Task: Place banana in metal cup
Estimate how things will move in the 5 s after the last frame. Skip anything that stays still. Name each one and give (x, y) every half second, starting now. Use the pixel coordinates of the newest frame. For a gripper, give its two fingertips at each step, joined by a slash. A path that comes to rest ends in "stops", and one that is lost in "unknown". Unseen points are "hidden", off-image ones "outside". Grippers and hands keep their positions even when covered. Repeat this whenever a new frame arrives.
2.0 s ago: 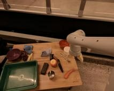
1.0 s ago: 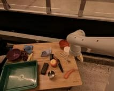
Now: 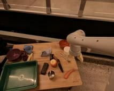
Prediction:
robot's right gripper: (69, 58)/(82, 61) (69, 52)/(82, 55) (60, 46)/(74, 48) (47, 45)/(61, 45) (43, 45)/(56, 44) (41, 45)/(55, 44) (32, 44)/(45, 44) (26, 49)/(39, 47) (25, 52)/(38, 49) (25, 52)/(38, 49) (28, 52)/(40, 50)

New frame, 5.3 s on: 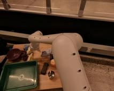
peeled yellow banana: (30, 57) (30, 57) (30, 57) (30, 57) (30, 57) (31, 57) (35, 54) (41, 53) (43, 56) (46, 59) (48, 61)
robot's right gripper: (29, 53)/(40, 51) (27, 55)/(38, 53) (25, 56)/(36, 55) (29, 57)/(34, 57) (31, 57)/(32, 57) (32, 53)/(33, 53) (37, 50)/(38, 50) (43, 50)/(44, 50) (46, 54)/(46, 53) (49, 57)/(50, 57) (49, 57)/(50, 57)

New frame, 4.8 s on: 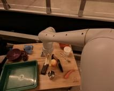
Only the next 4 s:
peeled yellow banana: (48, 61) (48, 61) (51, 67) (52, 72) (50, 76) (50, 77) stops
robot's right gripper: (49, 57)/(50, 57) (49, 57)/(50, 57) (52, 62)/(53, 62) (54, 67)/(55, 67) (52, 71)/(53, 71) (50, 73)/(54, 72) (46, 72)/(58, 71) (45, 71)/(59, 71) (48, 68)/(61, 68)

